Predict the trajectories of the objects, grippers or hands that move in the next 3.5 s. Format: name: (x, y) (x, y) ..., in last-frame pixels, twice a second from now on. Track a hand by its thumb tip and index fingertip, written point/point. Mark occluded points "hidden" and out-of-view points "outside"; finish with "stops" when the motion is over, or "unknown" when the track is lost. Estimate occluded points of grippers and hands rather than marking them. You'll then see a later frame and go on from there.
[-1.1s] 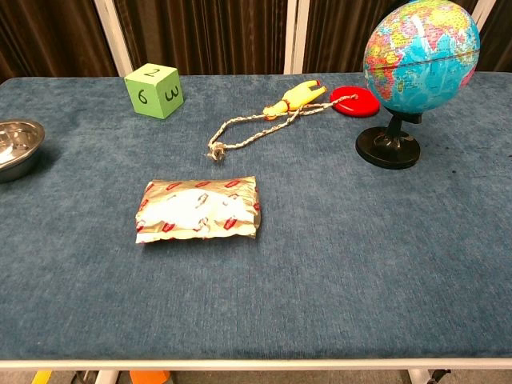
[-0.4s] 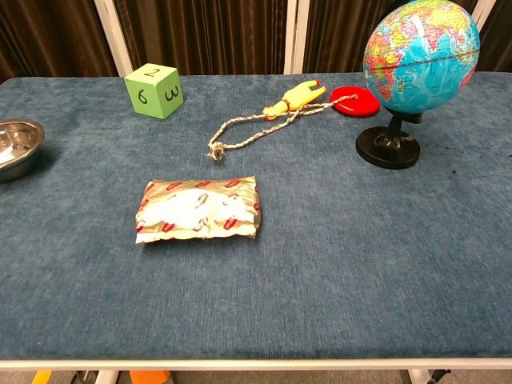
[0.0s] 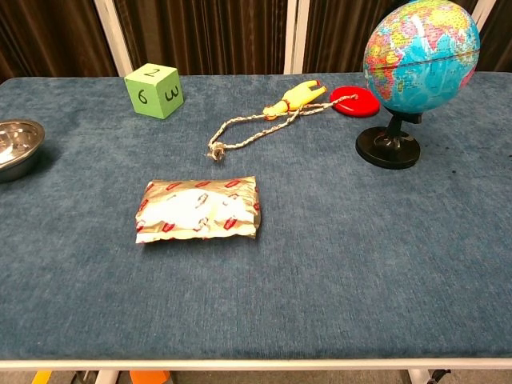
black robot hand: outside (469, 126)/(426, 30) (480, 131)/(441, 42) (506, 128)/(474, 35) outside (487, 114)/(447, 17) (487, 128)/(450, 38) outside

